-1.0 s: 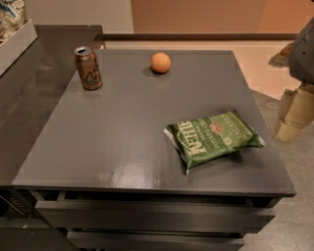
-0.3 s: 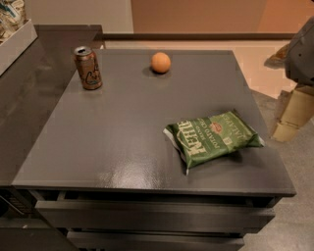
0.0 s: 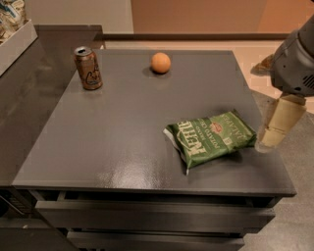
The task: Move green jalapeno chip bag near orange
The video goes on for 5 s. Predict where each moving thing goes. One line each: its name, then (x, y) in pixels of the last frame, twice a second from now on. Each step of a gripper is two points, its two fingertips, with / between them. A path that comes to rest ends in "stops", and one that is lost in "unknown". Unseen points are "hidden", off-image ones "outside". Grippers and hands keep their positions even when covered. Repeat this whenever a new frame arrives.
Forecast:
green jalapeno chip bag: (212, 138) (212, 138) (212, 138) (212, 138) (212, 138) (210, 132) (205, 117) (195, 96) (185, 80) (180, 69) (179, 67)
robot gripper: (262, 149)/(252, 71) (250, 159)/(239, 83) (241, 170)/(225, 96) (233, 161)/(222, 105) (226, 152)/(218, 114) (219, 140)/(214, 115) (214, 121)/(210, 101) (204, 101)/(201, 82) (194, 85)/(193, 67) (190, 75)/(187, 57) (189, 72)/(186, 55)

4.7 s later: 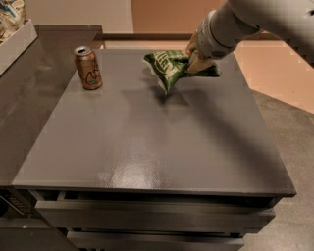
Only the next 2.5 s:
green jalapeno chip bag: (179, 67) (179, 67) (183, 70) (183, 73) (183, 75) (183, 76)
robot gripper: (188, 72)/(186, 54) (189, 72)/(186, 55) (192, 74)/(188, 57) (193, 75)/(189, 59) (193, 80)/(186, 52) (193, 87)/(183, 42)

